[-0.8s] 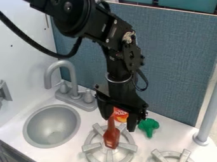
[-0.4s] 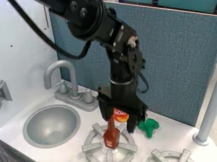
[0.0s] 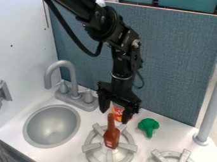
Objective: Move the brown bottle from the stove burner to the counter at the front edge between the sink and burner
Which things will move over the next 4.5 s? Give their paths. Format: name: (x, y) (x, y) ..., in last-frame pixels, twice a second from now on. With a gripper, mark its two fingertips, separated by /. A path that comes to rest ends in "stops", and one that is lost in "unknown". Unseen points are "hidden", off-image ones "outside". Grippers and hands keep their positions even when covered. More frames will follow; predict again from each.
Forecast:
brown bottle: (112, 134) (112, 134) (112, 134) (112, 134) (110, 131) (96, 130) (70, 130) (64, 141) (64, 147) (67, 147)
black robot gripper: (103, 113)/(124, 124) (97, 113)/(117, 123) (99, 117)/(116, 126) (100, 122)/(115, 129) (103, 122)/(113, 126) (89, 121)/(98, 124) (62, 121)/(72, 123) (56, 133)/(65, 136) (56, 140)/(64, 142) (58, 139)/(69, 141)

